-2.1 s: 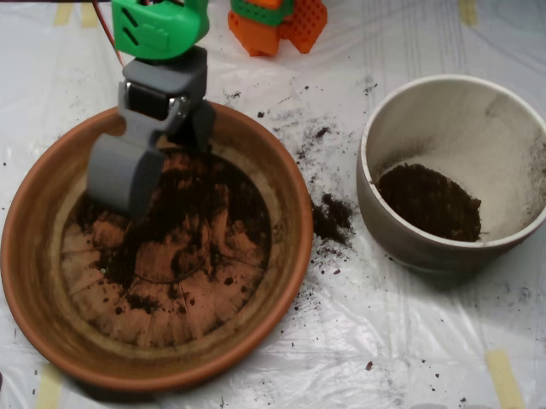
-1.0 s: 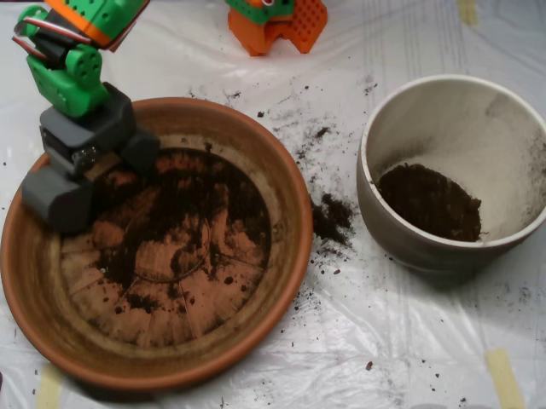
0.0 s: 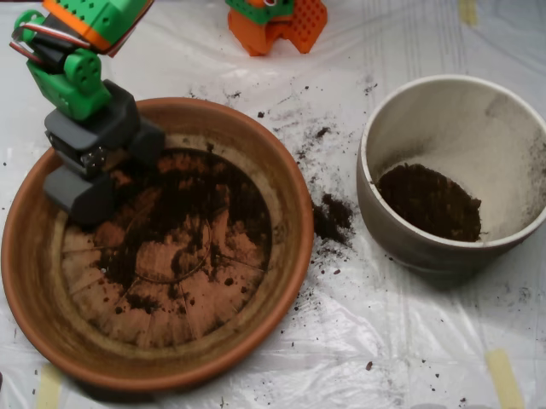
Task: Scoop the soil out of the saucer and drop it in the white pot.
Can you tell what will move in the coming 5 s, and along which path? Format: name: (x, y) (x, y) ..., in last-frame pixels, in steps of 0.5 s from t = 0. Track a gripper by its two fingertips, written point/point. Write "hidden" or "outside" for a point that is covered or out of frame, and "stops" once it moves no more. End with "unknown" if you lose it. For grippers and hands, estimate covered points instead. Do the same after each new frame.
dark soil portion: (136, 189) (150, 187) hidden hidden hidden hidden (427, 198) stops
gripper: (118, 182)/(84, 211) (141, 189)/(128, 202) (174, 188)/(174, 189) (207, 197)/(207, 197) (240, 150)/(240, 150) (396, 119)/(396, 119) (461, 139)/(526, 158) (408, 139)/(464, 170) (224, 146)/(195, 200) (187, 169)/(140, 239) (162, 200)/(100, 276)

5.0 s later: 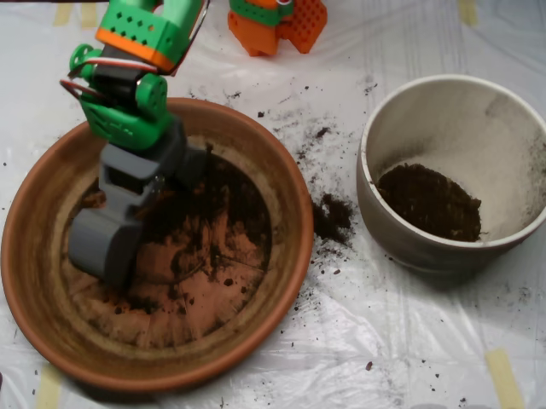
dark soil portion: (152, 227) (152, 227) (154, 226) (181, 213) hidden hidden hidden hidden hidden (432, 194) (432, 194)
gripper: (162, 200)/(100, 276) (149, 217)/(98, 297) (149, 216)/(112, 277) (184, 199)/(163, 238) (170, 187)/(162, 202) (156, 183)/(156, 183) (231, 148)/(231, 148) (358, 124)/(358, 124) (457, 135)/(534, 154) (444, 134)/(522, 167) (402, 51)/(479, 7)

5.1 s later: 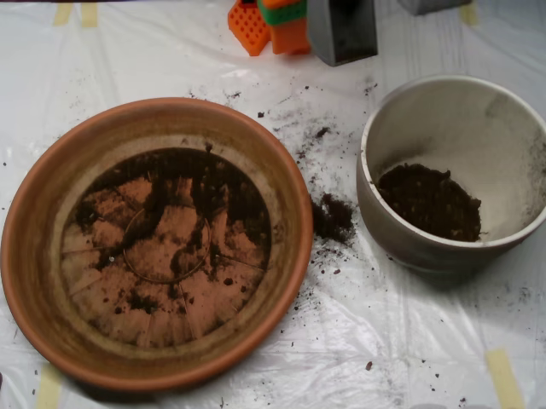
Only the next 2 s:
gripper: (376, 47)/outside (334, 29)/outside (302, 61)/(316, 21) (293, 105)/(301, 97) (341, 129)/(344, 130)

